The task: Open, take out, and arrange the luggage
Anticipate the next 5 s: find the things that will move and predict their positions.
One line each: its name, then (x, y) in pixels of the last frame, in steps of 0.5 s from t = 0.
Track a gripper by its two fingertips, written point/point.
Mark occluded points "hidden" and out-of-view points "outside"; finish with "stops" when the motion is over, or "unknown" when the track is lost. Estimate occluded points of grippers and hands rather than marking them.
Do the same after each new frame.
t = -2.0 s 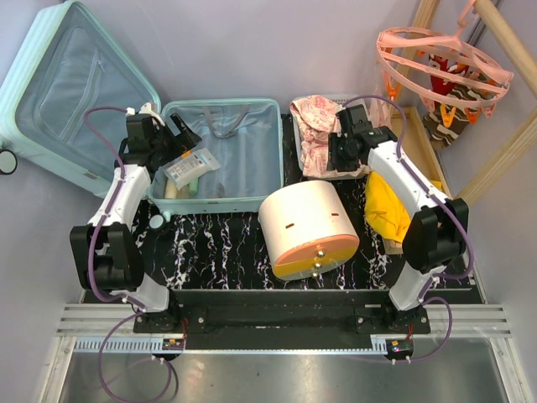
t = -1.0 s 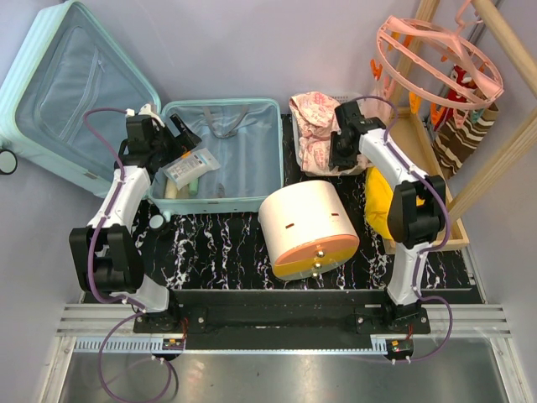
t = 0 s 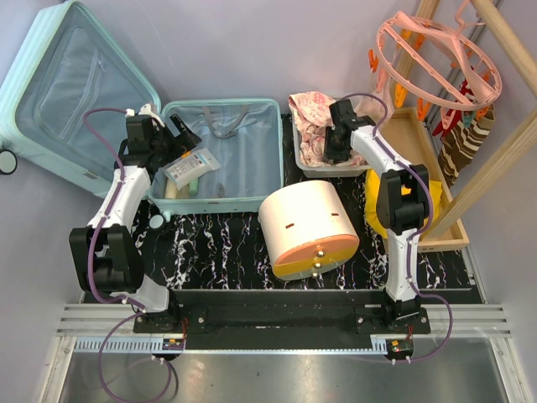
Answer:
robot's left gripper: (177, 153)/(199, 139) (177, 151)/(198, 138) (177, 150)/(198, 137) (177, 150)/(198, 137) (177, 152)/(199, 138) (177, 152)/(199, 139) (177, 154)/(199, 141) (171, 163)/(195, 154) (176, 165)/(202, 157) (185, 160)/(211, 153) (181, 171)/(208, 164)
robot's right gripper: (327, 161)/(335, 162) (333, 145)/(345, 146) (352, 157)/(359, 158) (349, 165)/(355, 166) (309, 151)/(320, 151) (304, 162)/(310, 161) (305, 166)/(311, 166) (296, 153)/(312, 151) (292, 123)/(308, 121) (294, 112)/(305, 111) (289, 122)/(297, 121)

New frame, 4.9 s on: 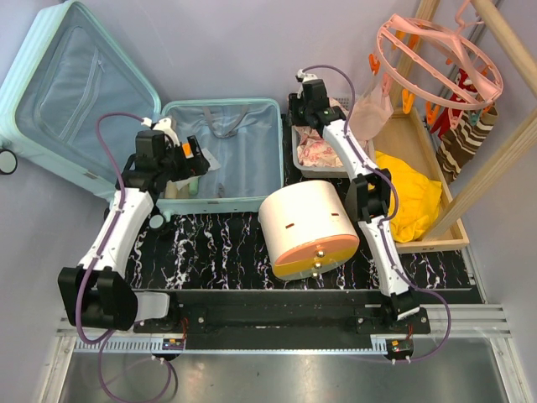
cream organizer with orange drawer: (308, 230) (308, 230) (308, 230) (308, 230) (308, 230) (308, 230) (309, 230) (316, 228) (325, 226) (334, 224) (339, 222)
robot's left gripper: (181, 170)/(208, 164) (182, 172)/(209, 165) (184, 168)/(210, 161) (183, 162)/(210, 156) (177, 181)/(208, 175) (180, 213)/(206, 204) (227, 232)/(251, 230) (251, 239)/(276, 241) (269, 225)/(295, 227) (241, 207)/(268, 211) (273, 253)/(288, 271)
robot's right gripper: (287, 119)/(296, 119) (299, 118)/(306, 119) (303, 130)/(311, 130) (296, 122)/(314, 122) (254, 135)/(276, 125) (283, 175)/(308, 166) (320, 198)/(349, 196) (337, 199)/(365, 203) (349, 202)/(376, 208) stops

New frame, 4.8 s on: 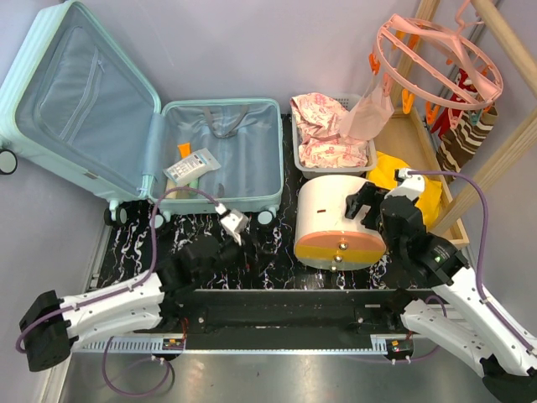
cream organizer with orange drawer: (339, 222) (339, 222) (339, 219) (338, 212) (339, 204) (347, 202) (351, 201) (351, 203) (353, 204) stops
robot's left gripper: (256, 237)/(277, 252) (286, 253)/(299, 271) (291, 228)/(311, 241) (275, 213)/(298, 219) (275, 199)/(299, 202) (282, 189)/(305, 190) (274, 188)/(298, 190) (285, 193)/(309, 198) (294, 186)/(319, 192) (284, 184)/(309, 189) (282, 180)/(300, 199)
robot's right gripper: (349, 199)/(377, 206) (349, 199)/(376, 206) (349, 198)/(376, 205) (348, 197)/(376, 204) (343, 183)/(374, 188) (362, 174)/(393, 180) (369, 171)/(400, 178) (367, 171)/(395, 179) (367, 187)/(393, 197) (368, 188)/(394, 199) (374, 180)/(402, 188)

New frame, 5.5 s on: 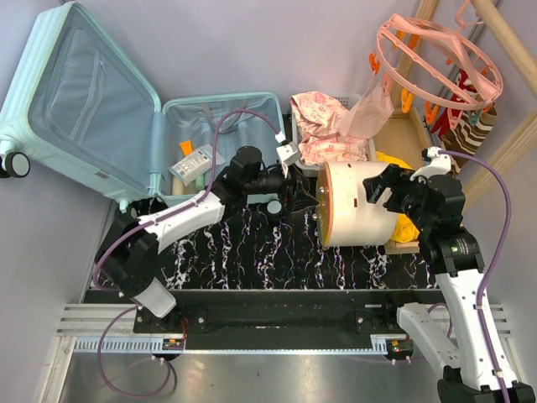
robot's left gripper: (310, 184)/(319, 201) (317, 183)/(325, 197) (322, 182)/(328, 193) (324, 185)/(329, 196) (326, 187)/(330, 197) (326, 190)/(328, 195) (323, 191)/(324, 195) (313, 194)/(315, 197) (307, 196)/(309, 200) (304, 197)/(306, 201) (301, 197)/(305, 204)

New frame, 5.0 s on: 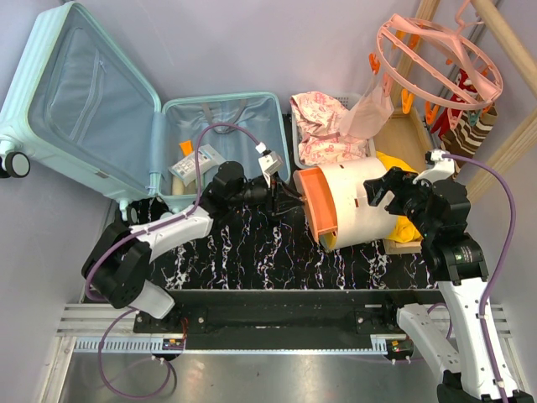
robot's left gripper: (302, 198)/(304, 202) (289, 195)/(299, 215) (239, 157)/(264, 168) (215, 143)/(239, 143) (210, 167)/(233, 166) (196, 176)/(216, 172) (192, 183)/(212, 177) (197, 182)/(212, 178) (197, 182)/(210, 178) (197, 180)/(207, 177) (204, 173)/(204, 173)
robot's right gripper: (366, 182)/(392, 187) (366, 183)/(392, 187) (370, 170)/(398, 175) (388, 134)/(417, 145) (387, 136)/(414, 148) (380, 122)/(408, 134) (375, 121)/(402, 132) (374, 118)/(401, 130) stops

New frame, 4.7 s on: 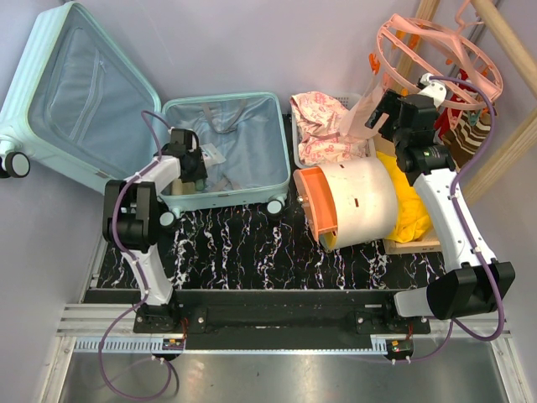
white plastic packet: (198, 161) (199, 161) (199, 161) (214, 153) (219, 151) stops
robot's left gripper: (197, 179)/(205, 177) (192, 174)/(205, 171) (173, 174)/(190, 164) (197, 161)/(213, 154) (183, 168)/(200, 160) (183, 180)/(194, 176) (184, 181)/(195, 178) (187, 178)/(193, 176) (185, 171)/(194, 169) (186, 166)/(199, 162) (186, 161)/(193, 158)

